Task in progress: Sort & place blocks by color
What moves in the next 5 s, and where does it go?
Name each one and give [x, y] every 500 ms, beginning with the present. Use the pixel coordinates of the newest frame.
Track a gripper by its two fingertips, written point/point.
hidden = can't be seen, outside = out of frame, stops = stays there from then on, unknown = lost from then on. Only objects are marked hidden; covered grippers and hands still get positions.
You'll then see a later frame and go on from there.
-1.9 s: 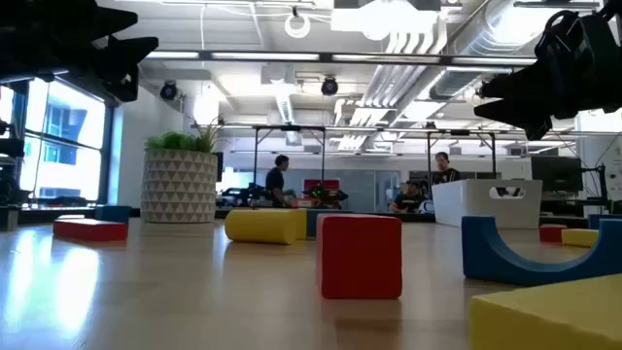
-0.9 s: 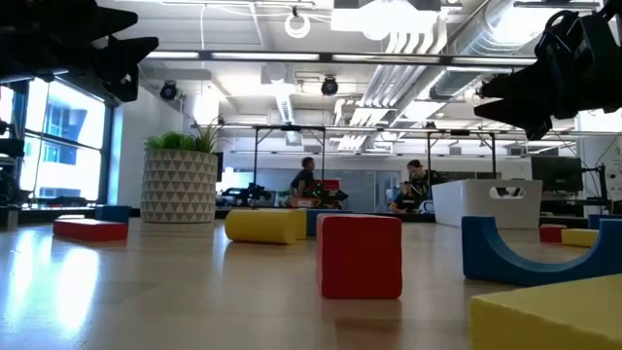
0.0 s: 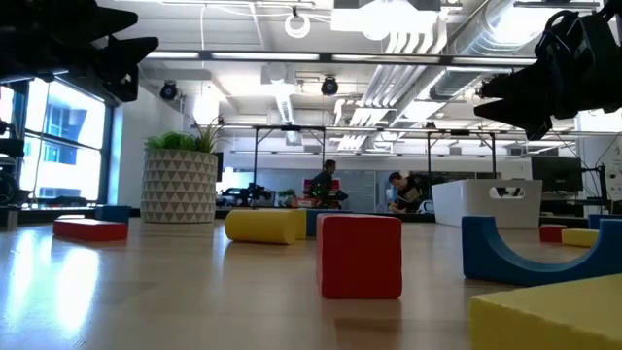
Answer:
robot's right gripper: [481, 94]/[474, 110] [480, 93]/[474, 110] [481, 93]/[474, 110] [481, 94]/[474, 110] [481, 94]/[474, 110] [481, 93]/[474, 110] [479, 88]/[475, 112] [478, 48]/[473, 80] outside/[475, 7] [496, 4]/[505, 35] [535, 73]/[556, 97]

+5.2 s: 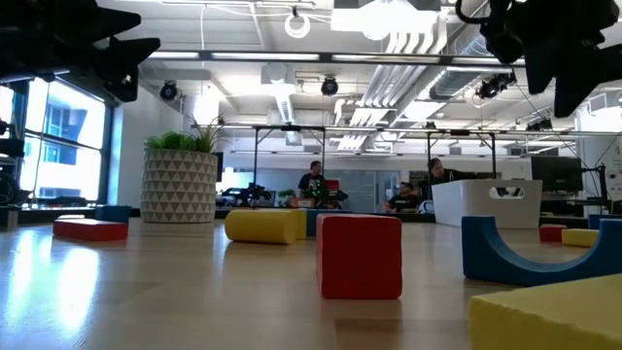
yellow rectangular block: [583, 238] [583, 238] [583, 238] [583, 238] [583, 238] [539, 202] [484, 156] [429, 111] [463, 125] [478, 144] hidden
robot's left gripper: [161, 36]/[144, 15] [162, 38]/[146, 16] [162, 39]/[147, 17] [162, 39]/[147, 17] [162, 39]/[147, 17] [162, 40]/[147, 16] [164, 39]/[151, 14] [168, 37]/[157, 10] [177, 29]/[171, 7] [177, 80]/[176, 64] [132, 136]/[136, 125]
robot's right gripper: [537, 99]/[560, 118] [585, 157]/[608, 160] [599, 194]/[609, 191] [612, 227]/[611, 218] outside [619, 241]/outside [461, 148]/[471, 152] [429, 118]/[438, 118] [460, 129]/[468, 127] [472, 148]/[479, 145] [473, 174]/[479, 172]

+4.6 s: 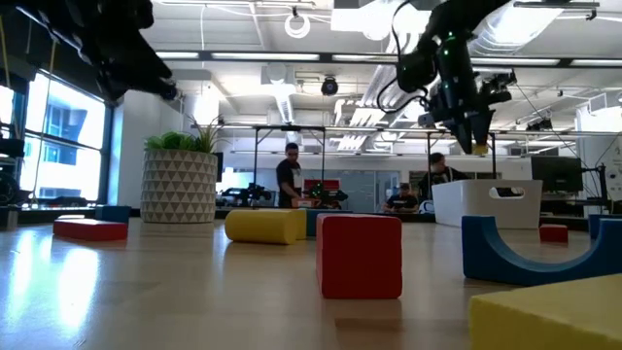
blue block: [113, 217] [113, 217] [113, 217] [113, 217] [113, 217] [113, 217] [114, 212] [141, 167] [141, 109] hidden hidden
robot's left gripper: [173, 89]/[173, 75] [121, 146]/[127, 137] [110, 172]/[117, 166] [105, 191]/[113, 189] [105, 199]/[112, 197] [104, 216]/[111, 218] [107, 214]/[110, 215] [138, 168]/[142, 163] [151, 110]/[152, 100] [59, 84]/[52, 68] outside
robot's right gripper: [470, 154]/[478, 151] [473, 179]/[481, 176] [476, 190]/[484, 186] [475, 190]/[485, 185] [475, 190]/[485, 185] [474, 190]/[484, 185] [458, 168]/[470, 164] [429, 131]/[443, 132] [411, 105]/[424, 113] [413, 76]/[424, 90] [396, 47]/[394, 69]

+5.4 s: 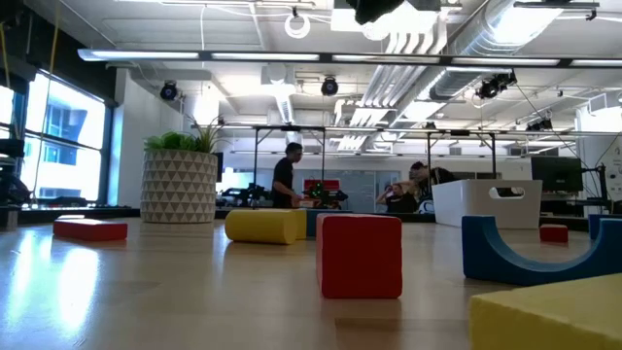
red rectangular block: [359, 256] [359, 256] [359, 256] [359, 256] [359, 256] [358, 256] [355, 256] [334, 212] [308, 157] [296, 108] [344, 85]
robot's right gripper: outside/[363, 20] outside/[348, 6] [406, 39]/[348, 46] [387, 106]/[324, 99] [372, 147]/[304, 131] [374, 168]/[303, 152] [385, 242]/[314, 228] [388, 256]/[347, 249] [379, 224]/[349, 224] [304, 104]/[297, 109] [335, 82]/[338, 86]

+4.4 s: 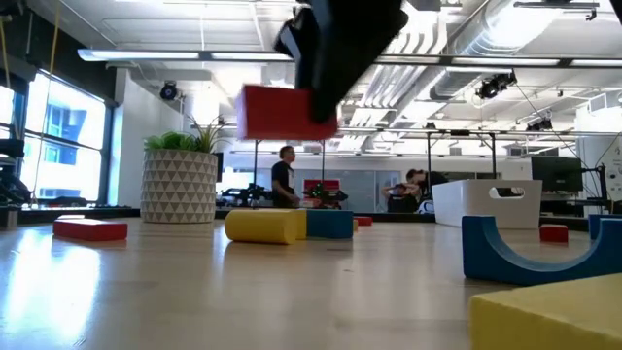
red rectangular block: [287, 113] [334, 90] [382, 67] [397, 51] [429, 40] [533, 52] [596, 59] hidden hidden hidden hidden
robot's left gripper: outside outside [7, 99]/outside [84, 113]/[21, 75] [116, 122]/[73, 91] [138, 129]/[108, 101] [159, 134]/[141, 111] [199, 128]/[191, 105] [223, 120]/[219, 96] stops
robot's right gripper: [317, 118]/[306, 123] [320, 83]/[322, 88] [403, 69]/[408, 71] [418, 47]/[429, 51] [426, 42]/[433, 46] [517, 59]/[520, 60] outside outside outside outside outside

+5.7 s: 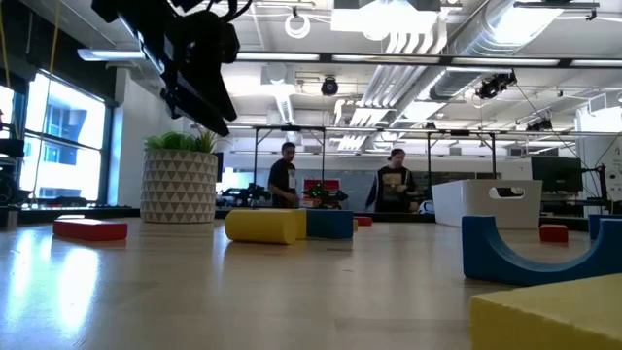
flat yellow block: [344, 226] [344, 226] [344, 226] [344, 226] [344, 226] [344, 226] [352, 224] [360, 223] [374, 191] [427, 172] [480, 153]
robot's left gripper: [230, 130]/[236, 116] [229, 132]/[238, 117] [212, 141]/[224, 129] [203, 146]/[221, 134] [184, 152]/[203, 145] [185, 152]/[203, 145] [185, 152]/[203, 145] [185, 152]/[202, 145] [184, 152]/[202, 146] [183, 152]/[203, 145] [182, 151]/[198, 143]
robot's right gripper: [612, 3]/outside [453, 51]/[467, 57] [366, 72]/[380, 75] [345, 99]/[361, 101] [334, 171]/[349, 172] [329, 207]/[345, 207] [334, 230]/[350, 228] [347, 231]/[352, 230] [378, 192]/[382, 190] [417, 146]/[420, 145] [478, 157]/[483, 156]

